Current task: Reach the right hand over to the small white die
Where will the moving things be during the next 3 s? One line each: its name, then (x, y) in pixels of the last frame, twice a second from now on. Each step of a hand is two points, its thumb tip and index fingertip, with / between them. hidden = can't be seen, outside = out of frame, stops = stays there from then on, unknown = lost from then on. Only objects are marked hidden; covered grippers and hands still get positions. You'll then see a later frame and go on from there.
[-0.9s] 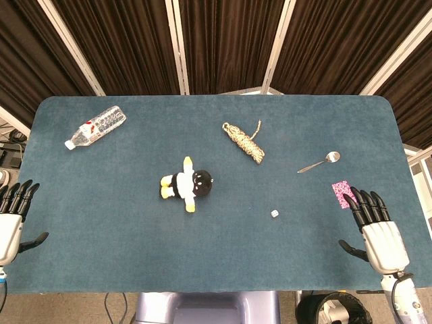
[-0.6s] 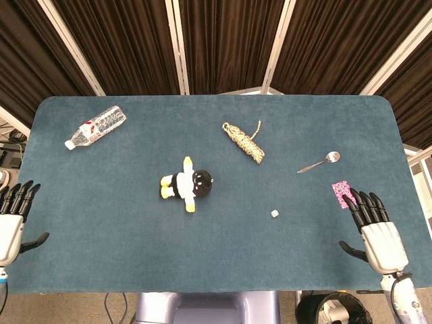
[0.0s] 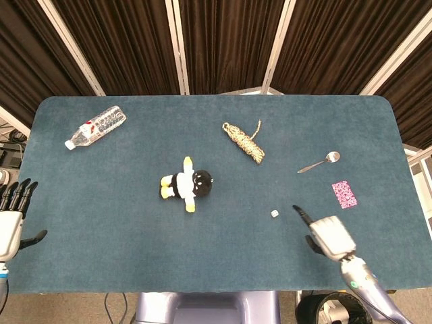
right robot hand: (306, 236)/(294, 206) (287, 239)/(272, 212) (289, 240)/(274, 213) (293, 245)/(277, 219) (295, 251)/(279, 224) (313, 250)/(305, 212) (331, 247)/(331, 199)

